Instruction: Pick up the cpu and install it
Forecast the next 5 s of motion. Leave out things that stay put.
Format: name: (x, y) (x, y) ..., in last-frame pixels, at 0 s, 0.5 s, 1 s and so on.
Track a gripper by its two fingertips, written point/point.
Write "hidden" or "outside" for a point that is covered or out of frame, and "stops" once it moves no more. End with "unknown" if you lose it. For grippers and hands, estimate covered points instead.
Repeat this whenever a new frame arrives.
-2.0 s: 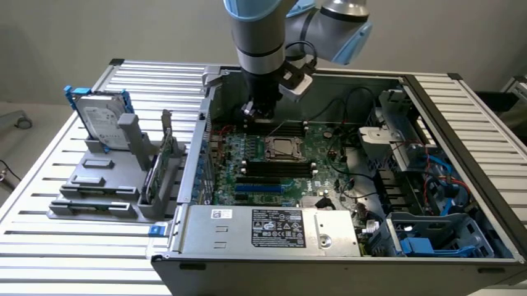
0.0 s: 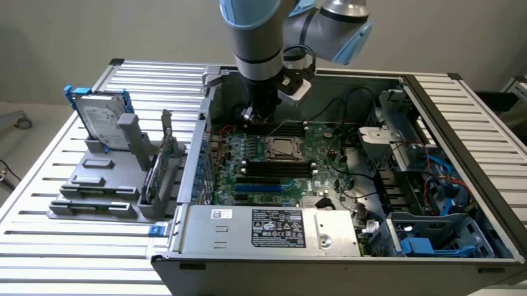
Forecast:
gripper: (269, 121)/(269, 120) (268, 124)/(268, 123) (267, 126)/(267, 126) (267, 128)/(267, 128) (266, 129)/(266, 129) (267, 130)/(267, 129) stops

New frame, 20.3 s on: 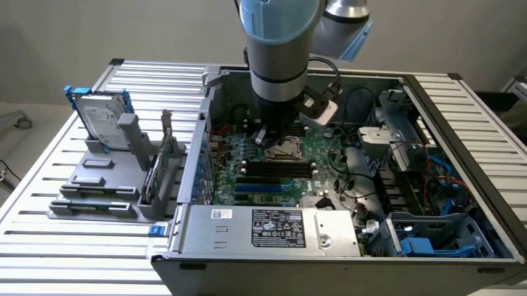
gripper: (279, 143)/(280, 142) (275, 145)/(275, 144) (271, 145)/(271, 145) (270, 146)/(271, 146) (269, 147)/(269, 147) (268, 147)/(269, 147) (269, 147)/(269, 147) (269, 148)/(269, 148) stops

